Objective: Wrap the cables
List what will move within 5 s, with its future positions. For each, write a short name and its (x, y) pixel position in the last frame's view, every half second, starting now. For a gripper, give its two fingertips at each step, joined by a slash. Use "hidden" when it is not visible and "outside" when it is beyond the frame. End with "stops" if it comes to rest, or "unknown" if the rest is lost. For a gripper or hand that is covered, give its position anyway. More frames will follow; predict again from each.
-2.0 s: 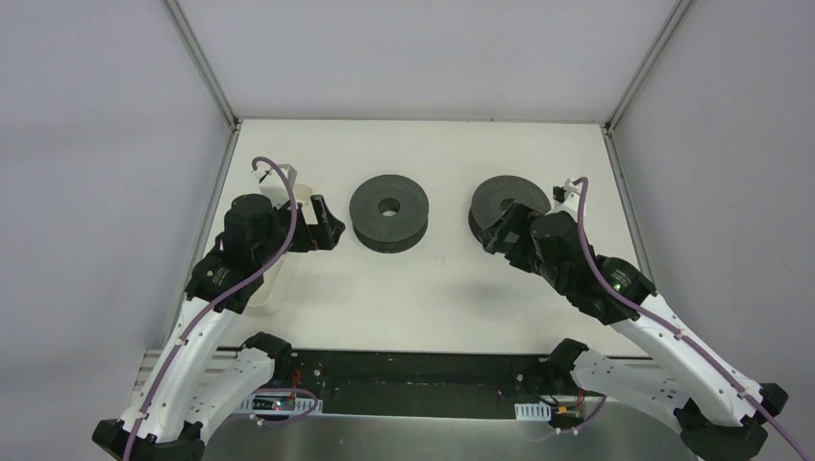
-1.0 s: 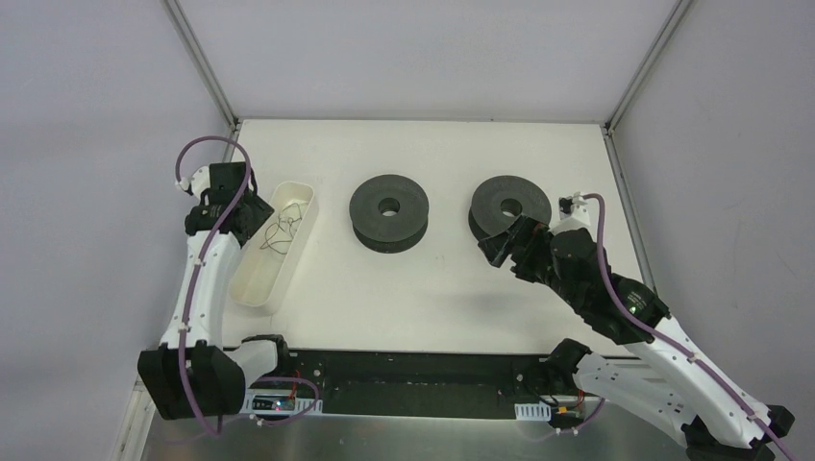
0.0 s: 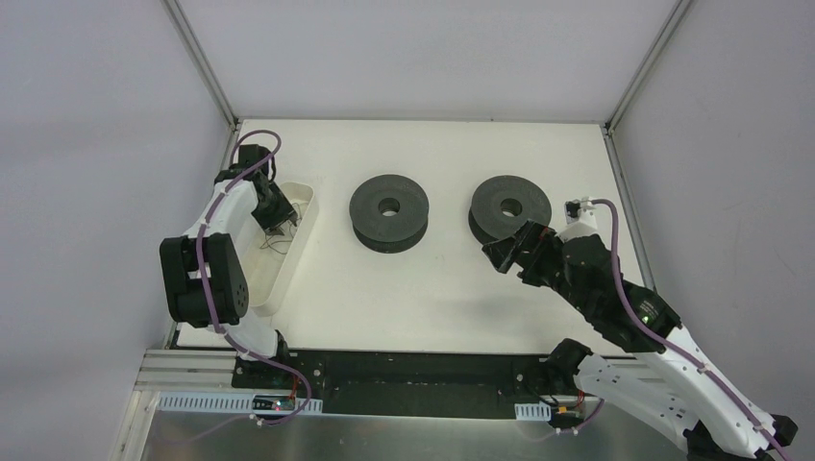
thin dark cable: (280, 233) (276, 226) (268, 213) (267, 211) (274, 220) (275, 223) (273, 220) (252, 194) (216, 121) (150, 165) (194, 148)
robot's left gripper: (284, 230)/(294, 224) (286, 216)/(286, 216) (263, 170)/(264, 169) (260, 163)/(260, 163) (275, 185)/(275, 184) (278, 192)/(278, 192) (281, 195)/(281, 195) (256, 171)/(256, 171) (161, 90)/(162, 90) (133, 96)/(133, 96) (140, 101)/(141, 101)
robot's right gripper: (485, 246)/(516, 255) (489, 248)/(519, 257) (497, 247)/(526, 256) (496, 246)/(525, 254) (418, 216)/(443, 210) (332, 211)/(344, 190) (301, 217)/(308, 193) (300, 199)/(300, 199) (309, 193)/(309, 193) (301, 188)/(301, 188) (253, 162)/(253, 162)

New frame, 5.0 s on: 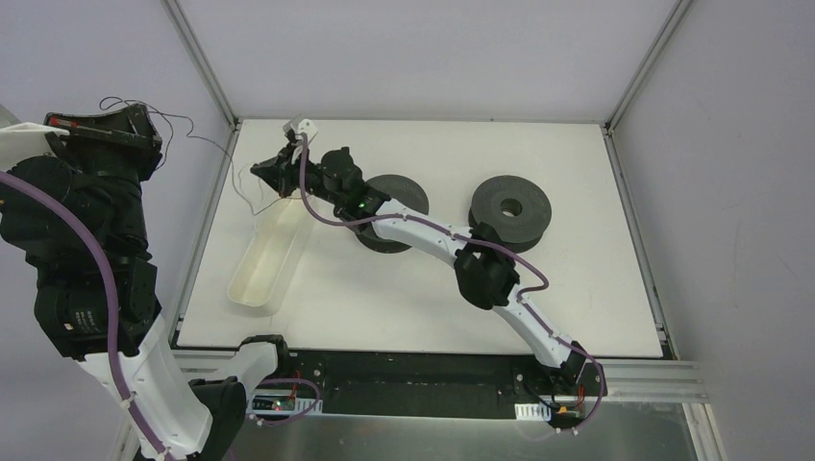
thin dark cable: (197, 146) (206, 157) (249, 182) (301, 202) (344, 206) (349, 197) (355, 202) (392, 231) (430, 259) (436, 264) (436, 264)
robot's left gripper: (140, 102)/(140, 101) (152, 110)/(153, 109) (219, 127)/(220, 126) (314, 165)/(315, 165) (362, 168)/(363, 168) (370, 150)/(370, 150) (368, 150)/(368, 150) (375, 191)/(375, 191) (400, 248)/(410, 244) (368, 266)/(386, 262) (389, 266)/(406, 265)
robot's right gripper: (254, 167)/(254, 167) (276, 211)/(290, 201) (310, 190)/(329, 173) (378, 232)/(394, 209) (369, 262)/(386, 240) (329, 231)/(349, 211) (341, 184)/(355, 180) (437, 194)/(451, 195) (495, 240)/(511, 236) (501, 239)/(517, 236) (453, 257)/(469, 252)

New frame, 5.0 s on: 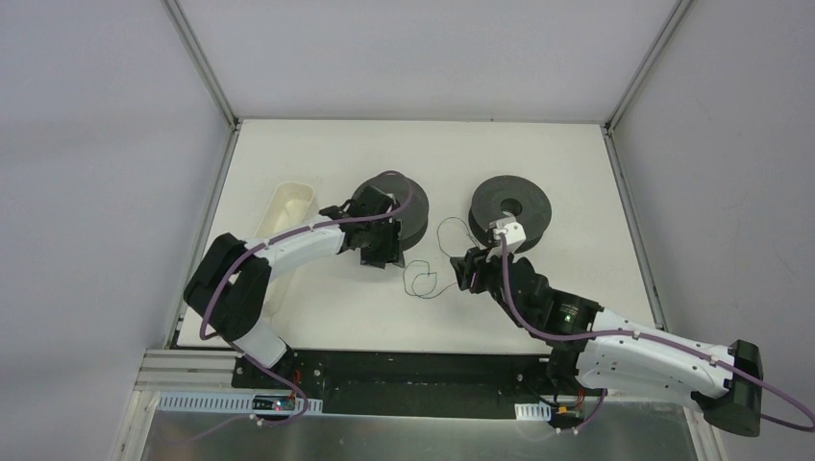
thin dark cable: (436, 264) (437, 261) (441, 251) (443, 245) (442, 252) (438, 275) (445, 295) (452, 289) (460, 281) (471, 285) (483, 285)
robot's left gripper: (388, 265)/(405, 264) (408, 269)/(409, 269) (401, 251)/(401, 251) (400, 253)/(401, 253) (380, 229)/(394, 230) (401, 233)/(409, 258) (417, 258)/(417, 259) (407, 252)/(408, 252) (390, 249)/(399, 260) (388, 231)/(395, 249) (392, 217)/(397, 237)
robot's right gripper: (453, 257)/(469, 252) (460, 261)/(475, 256) (414, 281)/(427, 267) (401, 269)/(404, 263) (418, 259)/(418, 259) (415, 284)/(415, 284) (420, 281)/(420, 281) (446, 246)/(446, 246) (454, 240)/(454, 240) (484, 234)/(484, 234) (507, 235)/(507, 235)

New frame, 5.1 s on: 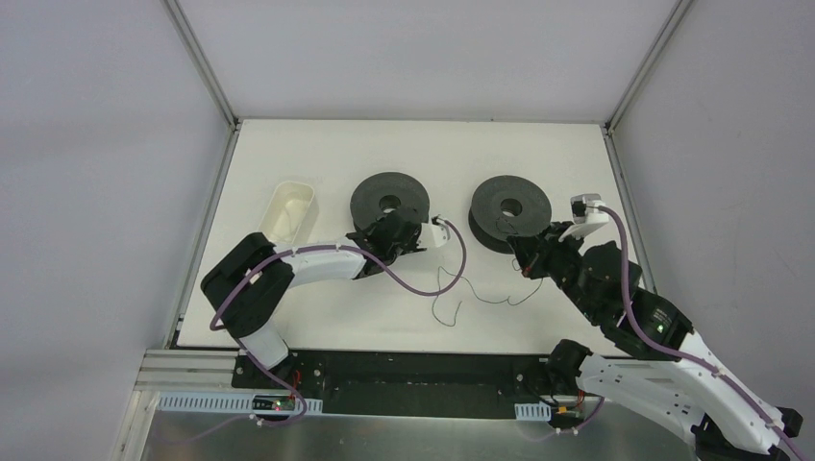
thin dark cable: (485, 285) (486, 287) (476, 286) (471, 283) (461, 280) (455, 280) stops
dark grey spool: (390, 210) (396, 219) (401, 252) stops
robot's left gripper: (393, 216)/(397, 233) (393, 203)/(394, 203) (391, 233)/(391, 234) (385, 235)/(392, 242) (364, 213)/(380, 224) (360, 238)/(378, 252) (368, 235)/(386, 247) (373, 234)/(389, 243) (376, 237)/(391, 248) (378, 230)/(392, 240) (385, 232)/(388, 235)
robot's right gripper: (510, 235)/(510, 235) (500, 244)/(500, 244) (479, 251)/(479, 251) (472, 252)/(472, 252) (433, 233)/(433, 233) (405, 242)/(405, 242) stops

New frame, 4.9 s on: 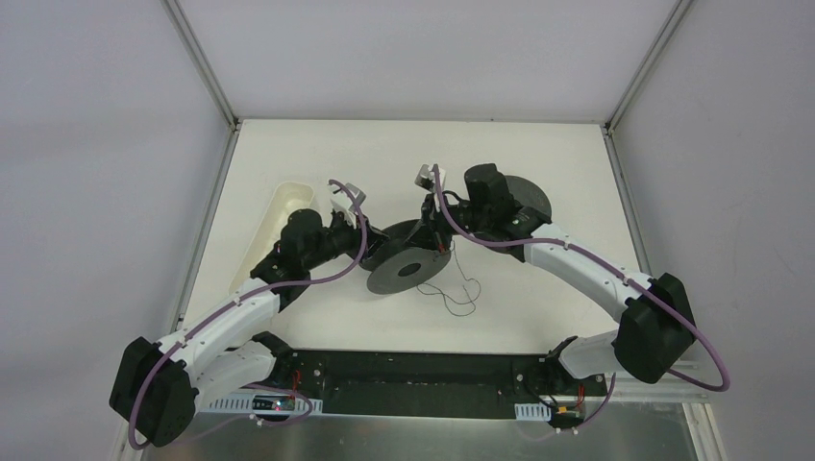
thin dark cable: (453, 284) (449, 283) (437, 284) (434, 286) (430, 288) (424, 290) (418, 291) (442, 248) (437, 250) (409, 284) (384, 307)
dark grey spool: (405, 256) (407, 251) (409, 250) (411, 249) (412, 248) (405, 250) (396, 250) (386, 256) (372, 253) (363, 211) (355, 209)
robot's left gripper: (383, 230)/(388, 235) (388, 234)/(391, 236) (392, 232)/(392, 233) (395, 233)/(397, 234) (392, 248)/(393, 248) (383, 248)/(384, 249) (377, 248)/(378, 249) (365, 252)/(365, 252) (350, 252)/(351, 252) (341, 215)/(341, 215) (336, 218)/(337, 218)
robot's right gripper: (404, 243)/(404, 243) (406, 237)/(406, 236) (409, 233)/(410, 231) (420, 241)/(425, 231) (432, 248)/(438, 236) (440, 260)/(449, 250) (431, 259)/(436, 255) (463, 213)/(463, 213) (458, 223)/(458, 223) (440, 267)/(440, 267) (403, 291)/(403, 291)

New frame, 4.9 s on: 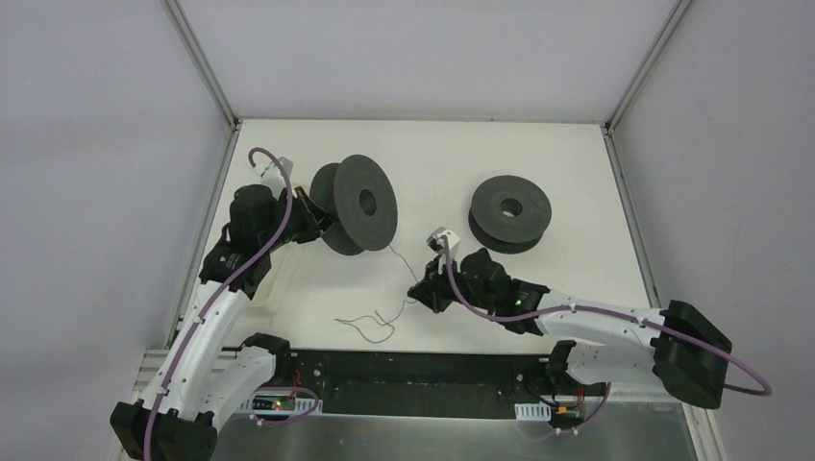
thin dark cable: (387, 306) (374, 311) (411, 307) (441, 265) hidden (441, 230) hidden hidden (414, 275) stops
dark grey spool: (353, 205) (366, 234) (359, 240) (356, 250) (363, 264) (371, 259) (374, 250) (374, 243) (373, 237) stops
robot's left gripper: (336, 215)/(336, 215) (345, 236)/(346, 236) (340, 237)/(341, 237) (340, 247)/(341, 247) (347, 263)/(347, 263) (349, 255)/(349, 256) (353, 253)/(354, 253) (352, 246)/(353, 246) (350, 239)/(351, 239) stops
robot's right gripper: (408, 291)/(408, 291) (398, 265)/(398, 265) (399, 242)/(400, 241) (401, 221)/(401, 221) (406, 200)/(406, 200) (434, 239)/(436, 237) (442, 273)/(454, 267) (425, 269)/(443, 260) (410, 256)/(427, 253) (413, 261)/(429, 261) (418, 260)/(434, 262)

